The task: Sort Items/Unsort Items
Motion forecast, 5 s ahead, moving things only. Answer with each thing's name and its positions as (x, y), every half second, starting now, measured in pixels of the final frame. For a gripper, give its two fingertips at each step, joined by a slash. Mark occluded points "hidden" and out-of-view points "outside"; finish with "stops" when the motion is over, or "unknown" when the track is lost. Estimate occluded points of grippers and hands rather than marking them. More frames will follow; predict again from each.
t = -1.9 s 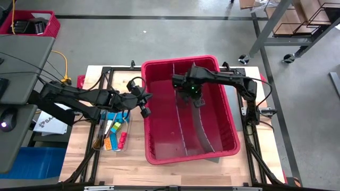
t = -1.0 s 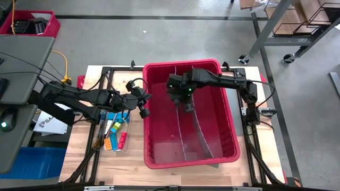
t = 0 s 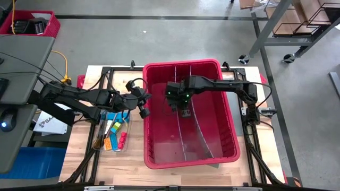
gray slotted divider: (197, 115) (197, 115) (199, 115) (203, 114) (205, 113) stops
robot's left gripper: (152, 95)/(152, 95) (151, 94)/(151, 94) (151, 93)/(151, 93) (150, 94)/(150, 94) (150, 94)/(150, 94) (149, 94)/(149, 94) (151, 94)/(151, 94) (150, 89)/(150, 89) (150, 88)/(150, 88) stops
robot's right gripper: (177, 108)/(177, 108) (186, 109)/(186, 109) (185, 110)/(185, 110) (198, 107)/(198, 107) (186, 107)/(186, 107) (191, 100)/(191, 100) (213, 74)/(213, 74) (185, 75)/(185, 75) (188, 77)/(188, 77) (188, 80)/(188, 80) (198, 79)/(198, 79)

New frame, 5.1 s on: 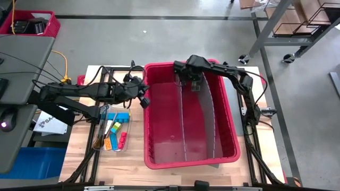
thin gray divider: (181, 114) (181, 115) (181, 115) (180, 116) (178, 115) (176, 115) (174, 115) stops
robot's left gripper: (149, 86)/(149, 86) (150, 87)/(150, 87) (150, 87)/(150, 87) (148, 89)/(148, 89) (151, 82)/(151, 82) (159, 93)/(159, 93) (153, 88)/(153, 88) (153, 87)/(153, 87) stops
robot's right gripper: (197, 79)/(197, 79) (188, 87)/(188, 87) (198, 85)/(198, 85) (196, 90)/(196, 90) (194, 93)/(194, 93) (193, 93)/(193, 93) (184, 91)/(184, 91) (184, 78)/(184, 78) (187, 72)/(187, 72) (185, 87)/(185, 87) (181, 91)/(181, 91)

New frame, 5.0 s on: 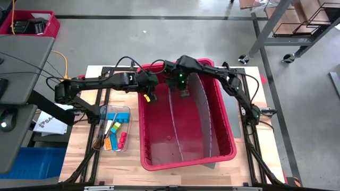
large red plastic bin: (185, 115) (185, 115) (185, 115) (185, 113) (184, 109) stops
gray slotted divider: (202, 114) (202, 114) (203, 114) (202, 112) (203, 109) stops
thin gray divider: (173, 115) (174, 115) (174, 115) (174, 113) (176, 110) (178, 108) (177, 107) (175, 107) stops
robot's right gripper: (181, 91)/(181, 91) (185, 87)/(185, 87) (189, 100)/(189, 100) (188, 94)/(188, 94) (189, 93)/(189, 93) (201, 88)/(201, 88) (189, 87)/(189, 87) (206, 66)/(206, 66) (206, 69)/(206, 69) (204, 75)/(204, 75) (197, 78)/(197, 78)

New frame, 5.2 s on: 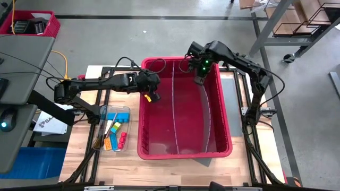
large red plastic bin: (183, 109) (183, 109) (183, 109) (184, 108) (184, 108) (185, 109) (188, 112) stops
gray slotted divider: (205, 108) (205, 108) (205, 108) (206, 108) (206, 108) (207, 109) (209, 112) (210, 112) (212, 112) stops
thin gray divider: (174, 108) (174, 108) (174, 108) (174, 108) (174, 108) (175, 109) (178, 112) stops
robot's left gripper: (159, 85)/(159, 85) (161, 84)/(161, 84) (153, 73)/(153, 73) (147, 80)/(147, 80) (134, 75)/(134, 75) (139, 90)/(139, 90) (147, 92)/(147, 92) (148, 90)/(148, 90) (149, 87)/(149, 87) (149, 90)/(149, 90) (149, 93)/(149, 93)
robot's right gripper: (198, 78)/(198, 78) (203, 75)/(203, 75) (211, 78)/(211, 78) (209, 77)/(209, 77) (209, 77)/(209, 77) (203, 84)/(203, 84) (201, 87)/(201, 87) (195, 87)/(195, 87) (196, 75)/(196, 75) (210, 74)/(213, 73) (207, 77)/(215, 74)

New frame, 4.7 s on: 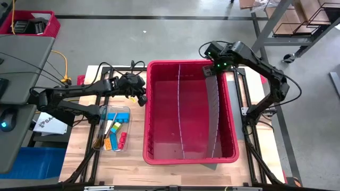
gray slotted divider: (213, 112) (213, 112) (213, 112) (213, 112) (215, 115) (215, 117) stops
robot's right gripper: (210, 74)/(218, 72) (211, 77)/(219, 74) (208, 78)/(216, 76) (208, 82)/(212, 81) (211, 82)/(211, 82) stops

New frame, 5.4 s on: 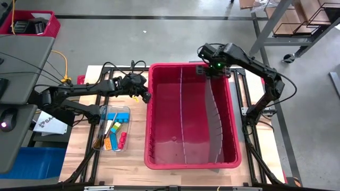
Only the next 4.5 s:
large red plastic bin: (191, 116) (192, 117) (192, 120) (192, 123) (193, 123) (193, 124) (193, 124) (193, 126) stops
thin gray divider: (182, 116) (183, 117) (183, 120) (182, 122) (182, 123) (182, 123) stops
robot's left gripper: (152, 90)/(152, 90) (152, 92)/(152, 92) (151, 91)/(151, 91) (151, 90)/(151, 90) (152, 90)/(152, 90) (152, 90)/(152, 90) (152, 90)/(152, 90) (152, 90)/(152, 90) (153, 82)/(153, 82) (164, 85)/(164, 85)
robot's right gripper: (206, 79)/(206, 79) (204, 76)/(204, 76) (211, 81)/(211, 81) (215, 78)/(215, 78) (215, 77)/(215, 77) (213, 75)/(213, 75) (218, 75)/(218, 75) (217, 83)/(217, 83) (221, 81)/(221, 81) (221, 80)/(221, 80)

